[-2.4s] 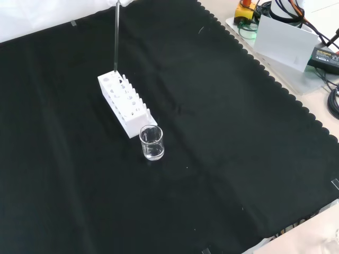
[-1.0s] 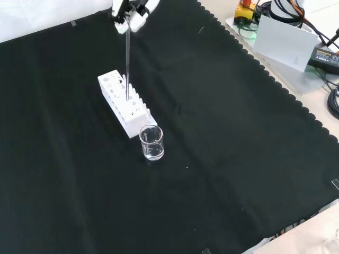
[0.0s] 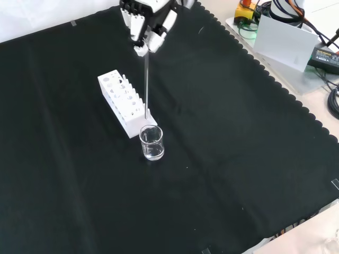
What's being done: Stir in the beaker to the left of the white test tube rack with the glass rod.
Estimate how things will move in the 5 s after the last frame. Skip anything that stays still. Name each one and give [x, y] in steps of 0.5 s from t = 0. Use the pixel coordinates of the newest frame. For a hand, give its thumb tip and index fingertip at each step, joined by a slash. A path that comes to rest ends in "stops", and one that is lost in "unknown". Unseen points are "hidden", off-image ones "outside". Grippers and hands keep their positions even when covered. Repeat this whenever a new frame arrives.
glass stirring rod: [147, 76] [157, 84] [173, 95] [158, 88] [148, 84] [141, 81] [140, 80] [144, 87] [148, 98] [147, 100] [146, 102]
white five-fingered robot hand: [150, 49]/[143, 51] [161, 56]/[154, 59] [178, 66]/[170, 69] [162, 61]/[155, 63] [151, 57]/[144, 59] [144, 54]/[136, 56] [142, 55]/[134, 57] [147, 62]/[139, 64] [151, 72]/[143, 75] [149, 75]/[142, 78] [148, 77]/[140, 80]

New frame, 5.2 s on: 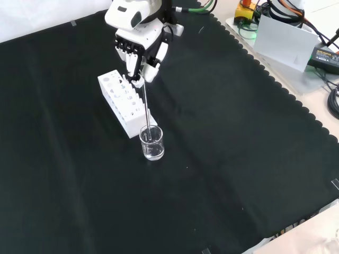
glass stirring rod: [146, 103] [145, 110] [142, 113] [141, 113] [143, 114] [145, 115] [145, 115] [141, 113] stops
white five-fingered robot hand: [147, 78]/[139, 81] [145, 90]/[137, 93] [142, 94]/[134, 98] [141, 95]/[133, 98] [143, 96]/[135, 99] [145, 97]/[137, 100] [145, 97]/[137, 100] [140, 93]/[132, 97] stops

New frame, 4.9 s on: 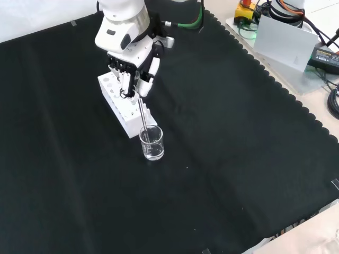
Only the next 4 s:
glass stirring rod: [142, 113] [131, 107] [143, 108] [149, 106] [147, 111] [137, 108] [139, 103] [149, 102] [152, 107]
white five-fingered robot hand: [141, 93]/[133, 96] [128, 89]/[120, 93] [141, 88]/[133, 92] [148, 87]/[140, 91] [146, 91]/[138, 95] [135, 88]/[127, 92] [137, 83]/[129, 87] [149, 82]/[141, 86] [151, 88]/[144, 92]

